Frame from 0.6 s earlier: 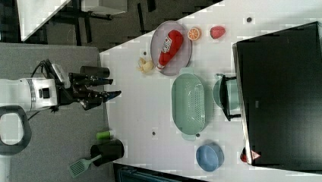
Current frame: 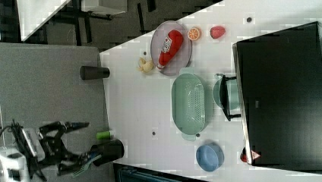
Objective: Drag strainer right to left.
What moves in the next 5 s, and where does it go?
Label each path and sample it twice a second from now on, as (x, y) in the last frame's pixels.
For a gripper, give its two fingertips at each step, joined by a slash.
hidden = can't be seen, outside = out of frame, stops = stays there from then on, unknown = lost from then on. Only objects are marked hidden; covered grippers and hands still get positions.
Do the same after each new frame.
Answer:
green oval strainer: (189, 104) (189, 104) (189, 104) (189, 104) (186, 104) (182, 105) (175, 108) (168, 111) (161, 112) (154, 113) (146, 114)
robot gripper: (89, 124)/(94, 155) (147, 116)/(151, 141) (189, 106)/(194, 126) (187, 94)/(191, 114) (187, 97)/(190, 115) (182, 99)/(185, 117) (174, 101)/(177, 119) (165, 103)/(167, 121) (158, 104)/(159, 122) (150, 105)/(151, 122) (142, 106)/(143, 122)

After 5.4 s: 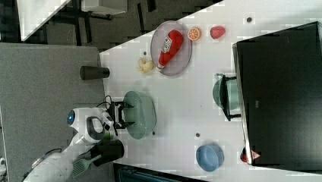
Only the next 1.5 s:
green oval strainer: (140, 115) (138, 115) (135, 114) (133, 113)
robot gripper: (134, 107)/(135, 123) (134, 107)/(135, 123) (132, 109)/(133, 125) (130, 112)/(131, 128)

